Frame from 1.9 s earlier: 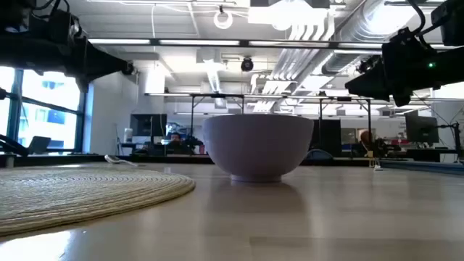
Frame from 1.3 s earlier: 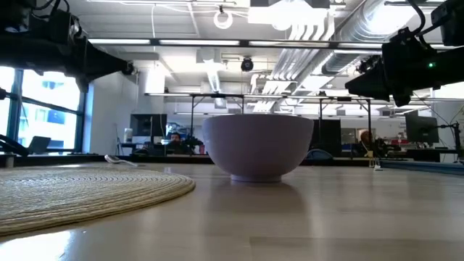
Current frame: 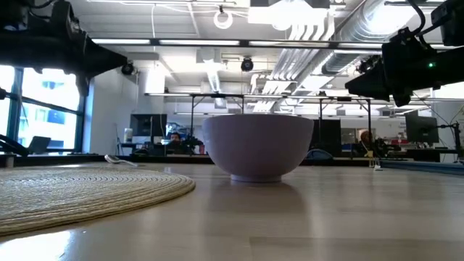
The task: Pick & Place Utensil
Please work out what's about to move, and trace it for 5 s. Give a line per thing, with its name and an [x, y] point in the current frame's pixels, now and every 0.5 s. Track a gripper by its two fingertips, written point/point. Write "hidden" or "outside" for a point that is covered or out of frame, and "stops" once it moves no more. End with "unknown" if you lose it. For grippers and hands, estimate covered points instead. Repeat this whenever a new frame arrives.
lilac bowl: [257, 146] [257, 146] [257, 146] [257, 146] [257, 146] [257, 146] [257, 146] [257, 146] [255, 140] [248, 125] [148, 90]
robot's left gripper: [127, 60]/[127, 59] [118, 18]/[118, 17] [127, 9]/[125, 7] [178, 2]/outside [236, 61]/[221, 46] [254, 113]/[244, 109] [239, 127]/[230, 128] [238, 136]/[226, 139] [240, 132]/[235, 134] [234, 127]/[233, 127] [81, 57]/[80, 57]

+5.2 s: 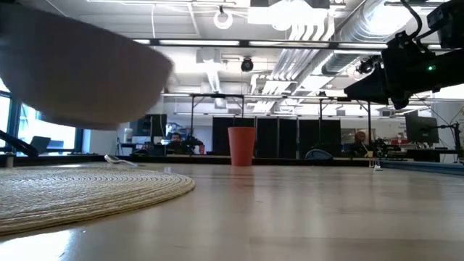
lilac bowl: [83, 71] [31, 77] [22, 107] [26, 123] [24, 131] [23, 136] stops
robot's left gripper: outside outside outside outside outside outside outside outside [217, 79]/[232, 75] [215, 110]/[233, 108] [210, 120]/[222, 117]

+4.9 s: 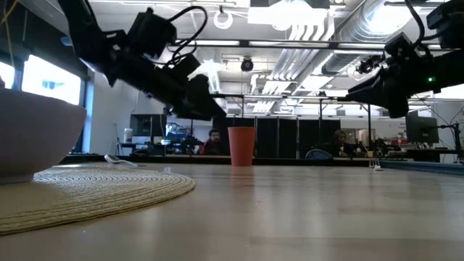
orange ribbed cup: [241, 146] [241, 146] [241, 146] [241, 146] [241, 146] [246, 146] [252, 146] [252, 146] [252, 146] [250, 146] [247, 146]
robot's left gripper: [212, 119]/[226, 117] [206, 124]/[214, 120] [211, 139]/[217, 140] [221, 138]/[222, 138] [226, 140]/[227, 140] [237, 136]/[238, 136] [232, 133]/[232, 133] [215, 145]/[215, 145] [210, 138]/[211, 138] [188, 114]/[188, 114] [186, 113]/[186, 113]
robot's right gripper: [346, 98]/[349, 93] [344, 49]/[342, 60] [341, 52]/[342, 60] [340, 52]/[341, 61] [340, 50]/[341, 59] [340, 48]/[339, 57] [321, 91]/[326, 97] [285, 127]/[301, 128] [259, 146]/[277, 146] [244, 147]/[260, 149] [238, 139]/[255, 140]

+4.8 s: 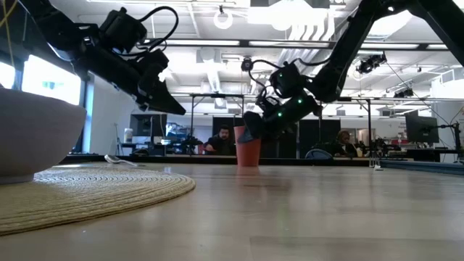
orange ribbed cup: [248, 146] [247, 146] [229, 115] [193, 90] [173, 99] [159, 117] [145, 134] stops
robot's left gripper: [186, 112]/[186, 112] [186, 112]/[186, 112] [174, 84]/[174, 84] [150, 45]/[150, 44] [137, 39]/[137, 38] stops
robot's right gripper: [238, 140]/[255, 143] [236, 132]/[252, 134] [221, 99]/[235, 104] [179, 64]/[194, 75] [131, 87]/[151, 96] [128, 106]/[150, 111] [125, 104]/[151, 110] [129, 117]/[153, 124] [143, 131]/[165, 136] [225, 120]/[234, 125] [390, 62]/[374, 102]

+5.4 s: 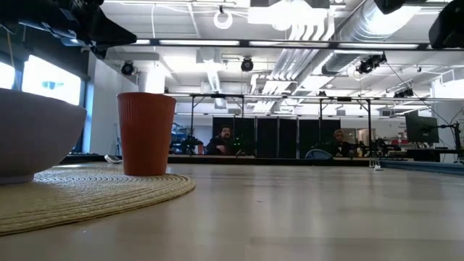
pink straw: hidden hidden hidden hidden hidden hidden [279, 68] [159, 30] [145, 52] [129, 75] [115, 87]

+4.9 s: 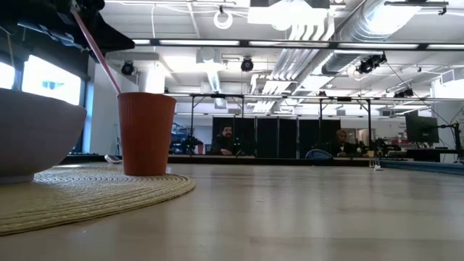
metal fork: [376, 167] [376, 167] [376, 167] [375, 167] [375, 167] [373, 167] [370, 169] [367, 170] [365, 170] [360, 170] [346, 167]
robot's left gripper: [135, 45]/[135, 44] [136, 45]/[135, 44] [130, 46]/[130, 45] [128, 46]/[128, 45] [128, 46]/[128, 45] [128, 46]/[127, 45] [127, 48]/[127, 47] [126, 49]/[126, 49] [117, 36]/[117, 35] outside outside
robot's right gripper: outside [302, 22]/[317, 24] [341, 108]/[358, 105] [366, 159]/[382, 159] [375, 170]/[380, 171] [366, 172]/[366, 172] [365, 176]/[365, 176] [369, 155]/[372, 155] [356, 175]/[367, 175] [358, 178]/[360, 178] [341, 170]/[343, 170]

